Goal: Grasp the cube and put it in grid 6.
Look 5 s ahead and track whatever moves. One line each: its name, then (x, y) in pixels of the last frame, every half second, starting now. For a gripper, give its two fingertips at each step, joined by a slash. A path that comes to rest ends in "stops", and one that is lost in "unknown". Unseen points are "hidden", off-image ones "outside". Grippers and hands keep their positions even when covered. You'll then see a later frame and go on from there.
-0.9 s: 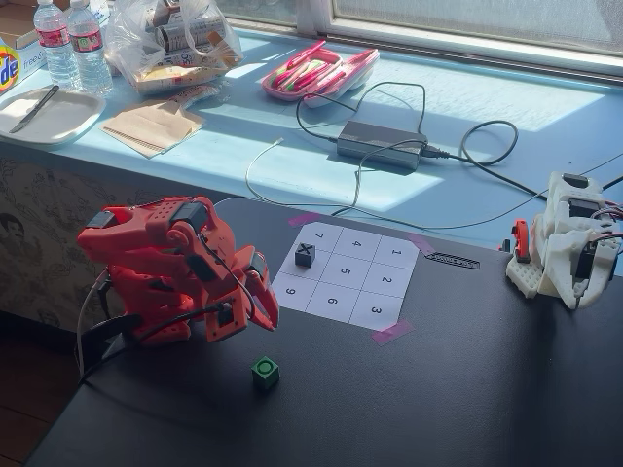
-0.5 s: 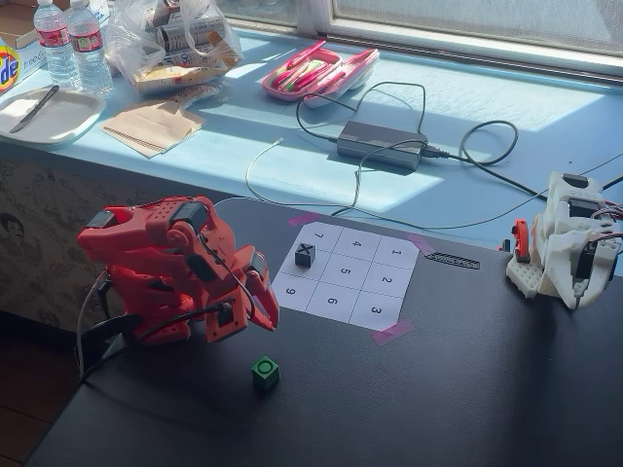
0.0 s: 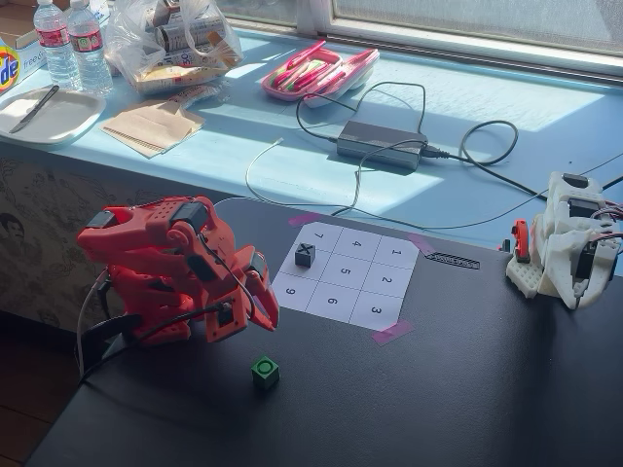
green cube with O mark: (266, 373) (266, 373) (266, 373) (266, 373) (266, 373) (253, 368) (310, 293) hidden hidden (344, 297) (344, 297)
gripper: (259, 332)/(259, 332) (259, 332)/(259, 332) (262, 324)/(290, 321) (253, 341)/(289, 361) (247, 365)/(277, 387) (249, 373)/(259, 380) (312, 294)/(324, 294) (315, 287)/(327, 284) (322, 310)/(334, 306) (335, 299)/(383, 281) (303, 285)/(329, 265)

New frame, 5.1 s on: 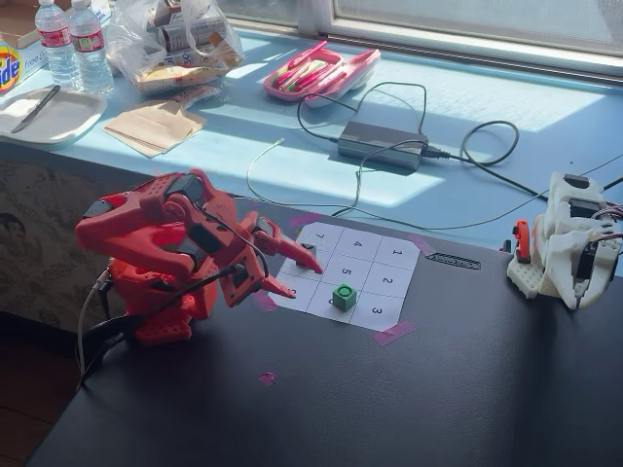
gripper: (293, 300)/(315, 286) (261, 332)/(262, 332) stops

